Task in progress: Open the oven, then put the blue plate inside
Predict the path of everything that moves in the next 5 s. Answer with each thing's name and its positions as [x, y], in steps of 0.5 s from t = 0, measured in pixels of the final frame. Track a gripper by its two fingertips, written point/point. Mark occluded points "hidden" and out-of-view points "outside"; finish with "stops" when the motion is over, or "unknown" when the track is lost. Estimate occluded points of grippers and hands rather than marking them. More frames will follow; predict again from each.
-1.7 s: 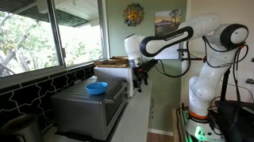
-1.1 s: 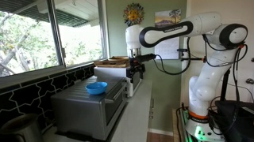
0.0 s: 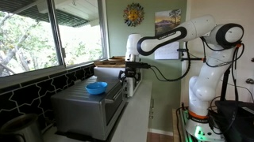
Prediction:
blue bowl-shaped plate: [96, 88] [96, 88] [96, 88] [96, 88] [96, 88] [96, 88] [96, 88] [96, 88] [96, 88] [96, 88] [100, 84]
toaster oven door: [114, 105] [115, 105] [118, 107] [121, 110] [123, 112] [127, 117] [128, 120] stops
gripper: [135, 86]/[123, 86] [136, 87]/[124, 87] [141, 88]/[130, 89] [148, 92]/[138, 94] [154, 88]/[145, 91] [150, 83]/[141, 84] [139, 80]/[129, 80] [123, 79]/[112, 77] [111, 84]/[100, 82] [105, 87]/[99, 86] [106, 84]/[105, 84]

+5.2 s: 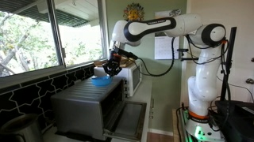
blue bowl-shaped plate: [102, 81] [119, 82] [123, 87] [123, 92] [123, 97] [118, 96] [117, 97] [115, 96] [114, 96] [113, 96] [112, 97]
gripper: [110, 81]/[109, 81] [126, 79]/[126, 79] [138, 90]/[138, 90] [139, 92]/[139, 92] [131, 97]/[130, 97] [126, 98]/[125, 97] [125, 99]/[124, 99] [122, 98]/[121, 98] [121, 98]/[120, 98] [120, 98]/[118, 97] [126, 101]/[117, 97]

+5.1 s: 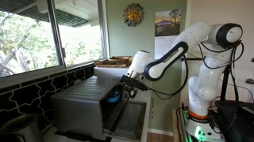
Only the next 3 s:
gripper: [127, 101]/[117, 97] [129, 101]/[117, 96] [127, 95]/[116, 89] [129, 92]/[119, 88] [139, 89]/[130, 88] [143, 79]/[137, 80] [142, 72]/[139, 74]

